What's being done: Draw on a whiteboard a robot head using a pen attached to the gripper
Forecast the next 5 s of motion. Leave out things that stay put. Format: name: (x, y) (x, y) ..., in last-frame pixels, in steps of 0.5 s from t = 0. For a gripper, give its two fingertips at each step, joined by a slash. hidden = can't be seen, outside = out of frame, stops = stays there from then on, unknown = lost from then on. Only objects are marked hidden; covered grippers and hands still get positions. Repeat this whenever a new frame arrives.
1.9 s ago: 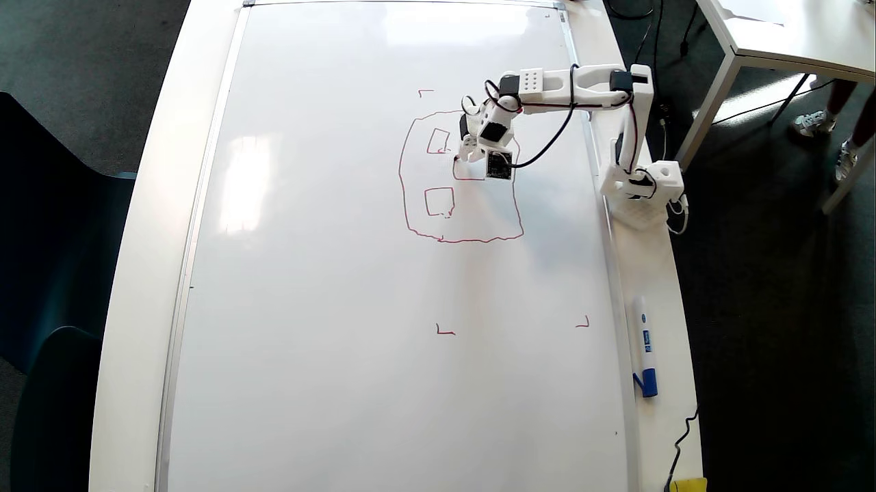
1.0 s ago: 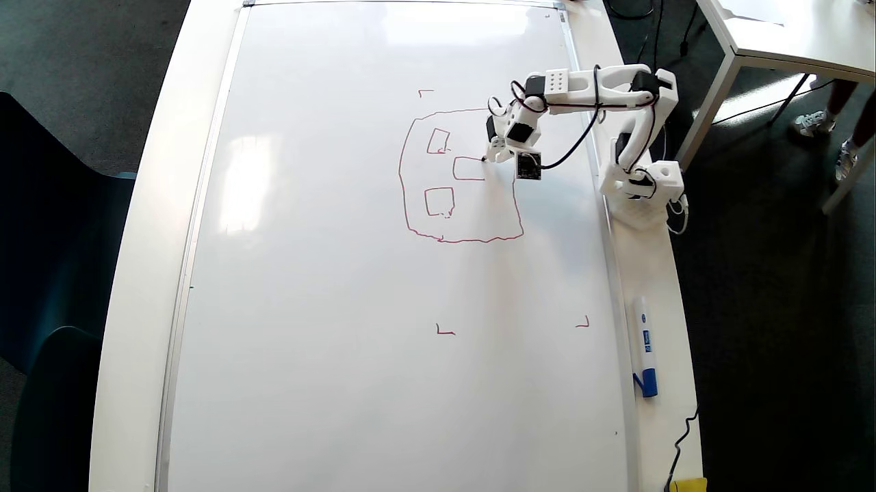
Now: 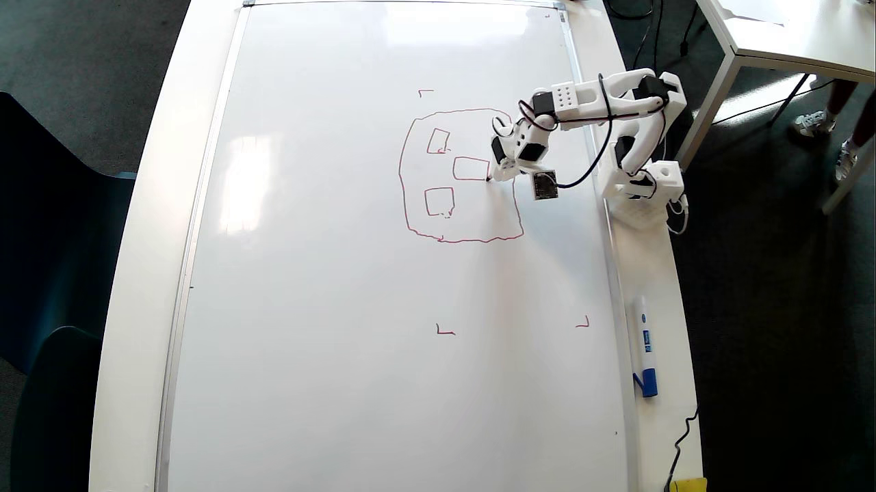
red whiteboard marker: (506, 159) (480, 143) (449, 131) (423, 146) (420, 156) (415, 156) (404, 156) (399, 156) (395, 155) (391, 153) (386, 152)
gripper: (500, 185)/(500, 185) (490, 174)/(490, 174) (432, 159)/(432, 159) (408, 172)/(408, 172) (408, 181)/(408, 181) (403, 183)/(403, 183) (387, 183)/(387, 183) (385, 183)/(385, 183) (379, 183)/(379, 183) (370, 193)/(370, 193) (364, 176)/(364, 176)

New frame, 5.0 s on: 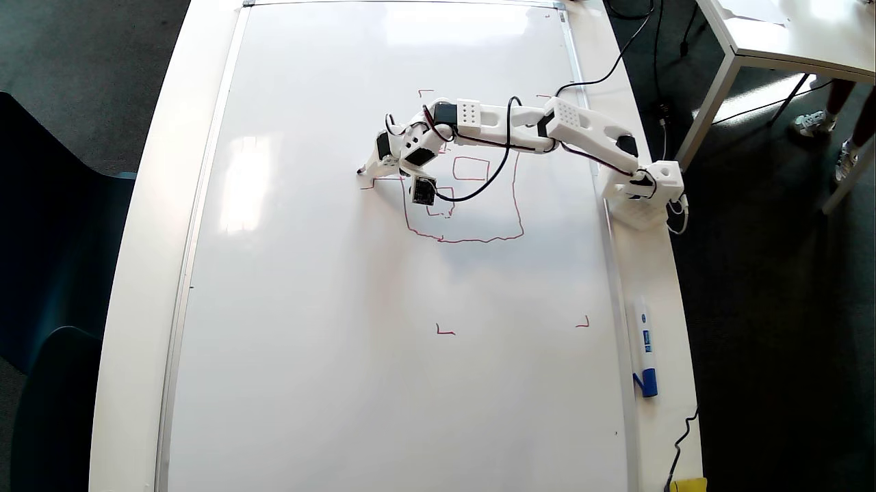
red whiteboard marker: (386, 152) (390, 145) (397, 148) (396, 154) (391, 145) (387, 152) (386, 159) (387, 165) (389, 151) (388, 126) (385, 97)
gripper: (364, 176)/(364, 176) (377, 173)/(377, 173) (386, 182)/(386, 182) (386, 188)/(386, 188) (370, 164)/(370, 164) (375, 180)/(375, 180) (365, 184)/(365, 184) (368, 190)/(368, 190) (368, 176)/(368, 176) (370, 164)/(370, 164) (353, 117)/(353, 117)

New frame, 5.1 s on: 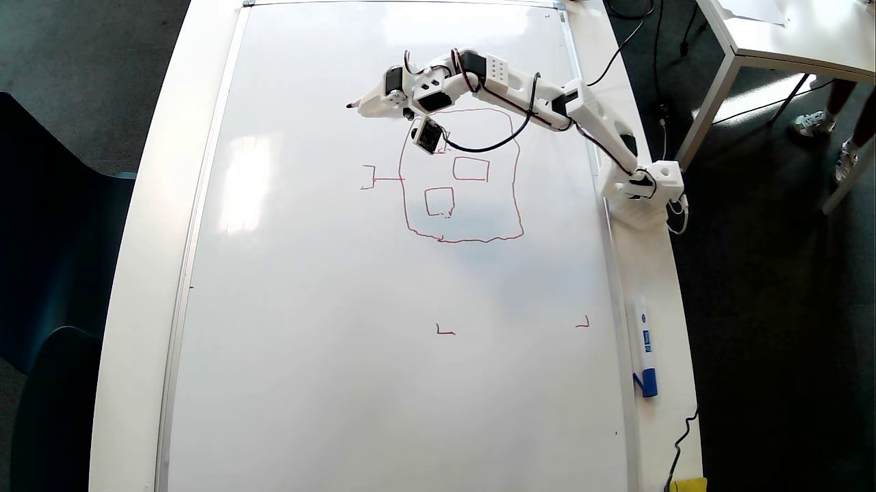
red whiteboard marker: (385, 92) (394, 133) (391, 138) (392, 145) (392, 154) (395, 139) (401, 81) (508, 41) (600, 41) (661, 45) (675, 59)
gripper: (354, 112)/(354, 112) (371, 154)/(371, 154) (370, 163)/(370, 163) (372, 168)/(372, 168) (372, 179)/(372, 179) (374, 191)/(374, 191) (360, 117)/(360, 117) (473, 42)/(473, 42) (590, 13)/(590, 13) (690, 42)/(690, 42) (706, 55)/(706, 55)

